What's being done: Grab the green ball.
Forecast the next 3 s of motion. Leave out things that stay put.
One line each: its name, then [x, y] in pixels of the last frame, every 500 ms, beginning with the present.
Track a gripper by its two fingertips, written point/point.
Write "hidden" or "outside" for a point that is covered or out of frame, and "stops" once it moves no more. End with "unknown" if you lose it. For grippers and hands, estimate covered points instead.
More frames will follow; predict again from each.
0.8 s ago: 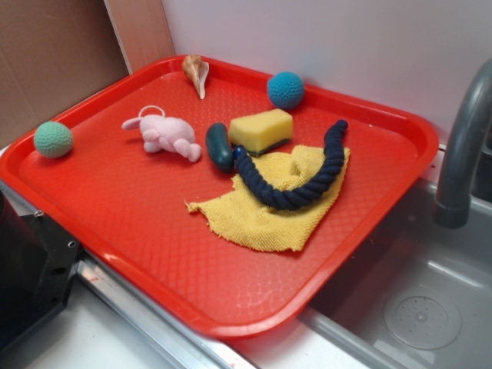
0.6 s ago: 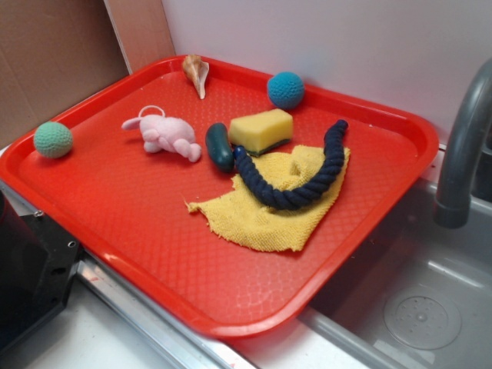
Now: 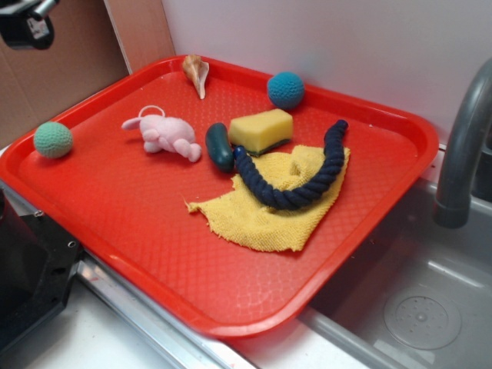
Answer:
green crocheted ball: [53, 140] [53, 140] [52, 141] [52, 142] [49, 138] [48, 113] [58, 58]
robot's right gripper: outside/[34, 46] outside/[47, 103] [25, 135]/[77, 129] [45, 146]/[96, 145] [42, 147]/[79, 148] [43, 115]/[69, 118] [75, 8]/[96, 12]

